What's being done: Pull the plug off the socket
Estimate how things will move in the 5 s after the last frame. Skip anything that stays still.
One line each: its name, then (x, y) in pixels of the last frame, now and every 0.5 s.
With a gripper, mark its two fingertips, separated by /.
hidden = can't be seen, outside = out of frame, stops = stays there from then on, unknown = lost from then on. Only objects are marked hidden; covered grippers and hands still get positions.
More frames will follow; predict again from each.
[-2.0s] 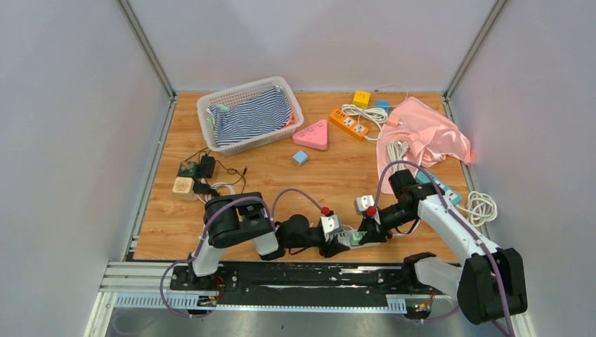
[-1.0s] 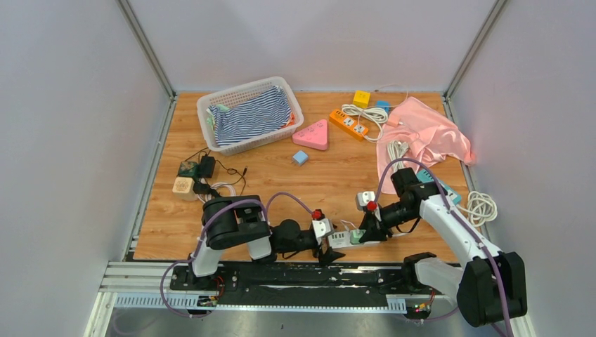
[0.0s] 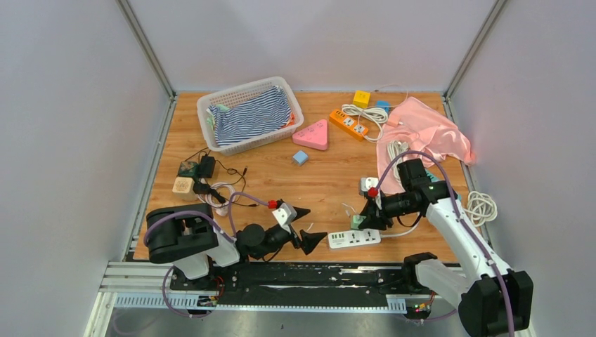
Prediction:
small green plug: (358, 222) (359, 213) (356, 212) (355, 211) (354, 210) (354, 209) (354, 209) (353, 209) (349, 213) (332, 205) hidden
robot's left gripper: (312, 211)/(328, 232) (330, 230)/(341, 260) (340, 228)/(356, 257) (346, 218)/(364, 243) (346, 207)/(365, 227) (349, 200)/(368, 217) (352, 202)/(365, 214) (353, 202)/(364, 212) (349, 207)/(359, 217) (330, 201)/(340, 211) (313, 170)/(323, 177)
robot's right gripper: (359, 226)/(358, 218) (360, 216)/(361, 209) (357, 214)/(358, 208) (356, 212)/(357, 206) (355, 212)/(356, 206) (355, 212)/(356, 205) (354, 212)/(355, 206) (354, 211)/(355, 205) stops

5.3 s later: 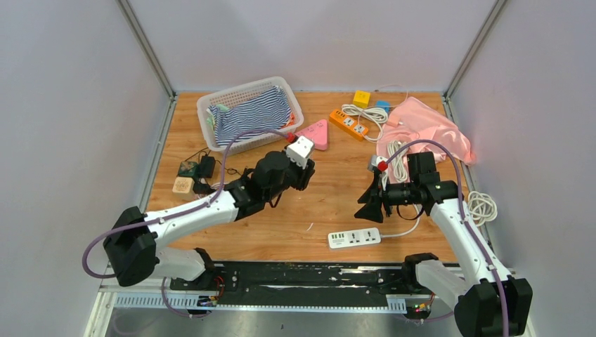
robot's left gripper: (304, 162)/(314, 170) (298, 162)/(306, 172) (291, 161)/(299, 170) (285, 164)/(292, 173) (280, 159)/(291, 172) (284, 148)/(297, 160) (290, 162)/(308, 183) stops
robot's right gripper: (355, 214)/(358, 201) (355, 215)/(358, 202) (355, 215)/(358, 202) (355, 215)/(358, 202) (355, 215)/(358, 202) (356, 216)/(358, 202) (358, 223)/(359, 206) (360, 225)/(360, 207) (363, 239)/(360, 221) (366, 243)/(362, 226) (367, 241)/(363, 225)

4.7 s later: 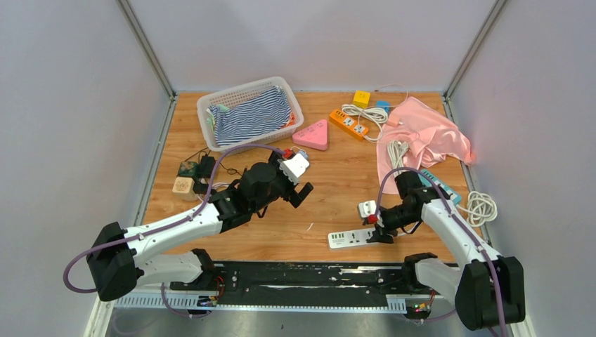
white power strip: (354, 238) (354, 238) (354, 238) (354, 238) (354, 238) (354, 238) (354, 238) (354, 238) (351, 233) (348, 214) (346, 187)
robot's right gripper: (367, 241)/(363, 225) (367, 242)/(363, 226) (367, 245)/(362, 227) (368, 244)/(363, 225) (368, 246)/(363, 227) (369, 246)/(363, 228) (368, 246)/(363, 230) (368, 245)/(363, 231) (365, 240)/(362, 226) (360, 220)/(360, 206) (356, 195)/(359, 183)

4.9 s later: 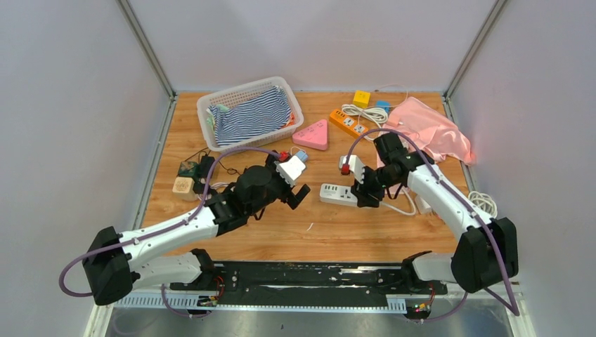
white power strip: (346, 195) (348, 163) (350, 147) stops
robot's left gripper: (288, 164)/(309, 187) (285, 165)/(306, 187) (281, 167)/(302, 190) (279, 168)/(300, 190) (278, 167)/(300, 189) (278, 167)/(300, 189) (278, 167)/(300, 189) (278, 167)/(300, 189) (275, 166)/(298, 187) (273, 165)/(296, 186) (262, 163)/(288, 177)
robot's right gripper: (358, 205)/(360, 191) (350, 168)/(357, 157) (355, 154)/(364, 145) (355, 156)/(364, 149) (356, 156)/(365, 149) (356, 154)/(370, 142) (357, 142)/(376, 124) (361, 133)/(383, 111) (357, 169)/(374, 146) (352, 182)/(364, 157) (351, 190)/(360, 164)

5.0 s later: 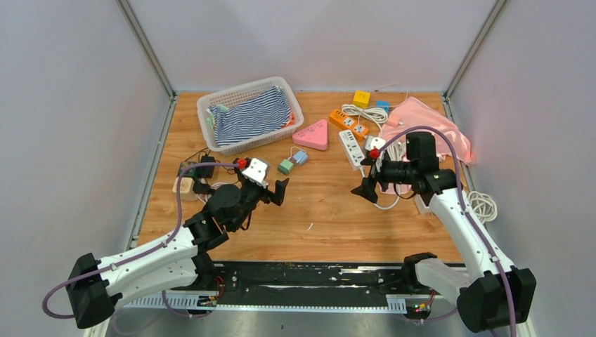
beige cube socket: (183, 188) (183, 188) (183, 188) (183, 188) (183, 188) hidden hidden hidden hidden hidden (274, 214)
coiled white cable with plug: (220, 196) hidden hidden hidden (220, 196) (220, 196) (221, 198) (229, 205) (253, 210) (287, 212) (314, 213)
robot's left gripper: (261, 163)/(288, 177) (239, 175)/(265, 177) (228, 181)/(252, 175) (217, 197)/(239, 186) (228, 188)/(238, 182) (228, 196)/(239, 188) (232, 193)/(236, 190) (236, 194)/(238, 193) (261, 211)/(262, 211) (302, 215)/(303, 215) (337, 212)/(338, 212)
robot's right gripper: (351, 190)/(359, 164) (346, 196)/(353, 168) (347, 197)/(354, 168) (345, 199)/(351, 172) (344, 200)/(350, 172) (344, 200)/(350, 172) (345, 200)/(351, 171) (346, 201)/(351, 170) (346, 201)/(352, 170) (348, 199)/(355, 168) (351, 192)/(363, 163)

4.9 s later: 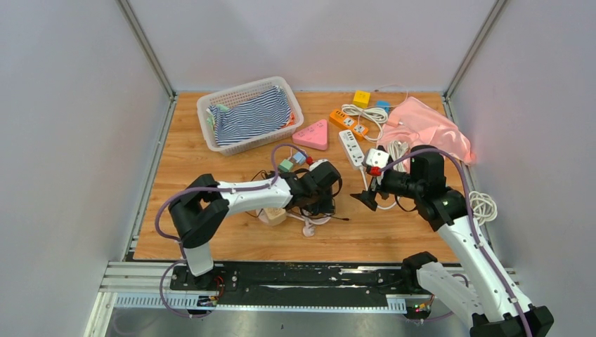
black power adapter: hidden (283, 181) (283, 181) (283, 181) (283, 181) (283, 181) (283, 181) (283, 181) (283, 181) (288, 182) (299, 187)
dark green cube socket: hidden hidden hidden hidden (270, 194) hidden hidden hidden hidden hidden (285, 194)
coiled white cable with plug: (313, 213) (319, 212) (319, 211) (319, 211) (319, 211) (319, 211) (319, 211) (319, 211) (319, 212) (319, 216) (322, 223)
robot's left gripper: (332, 211)/(333, 211) (330, 214)/(345, 215) (325, 203)/(342, 210) (293, 191)/(312, 203) (262, 200)/(286, 205) (268, 201)/(290, 197) (268, 205)/(289, 199) (266, 204)/(288, 197) (268, 206)/(288, 199) (269, 207)/(285, 202) (275, 205)/(290, 202)
robot's right gripper: (351, 193)/(361, 163) (352, 191)/(364, 162) (353, 191)/(365, 162) (352, 192)/(364, 163) (349, 196)/(358, 169) (349, 197)/(358, 169) (349, 196)/(358, 168) (349, 196)/(358, 168) (349, 196)/(358, 168) (347, 198)/(355, 170) (337, 218)/(337, 189)

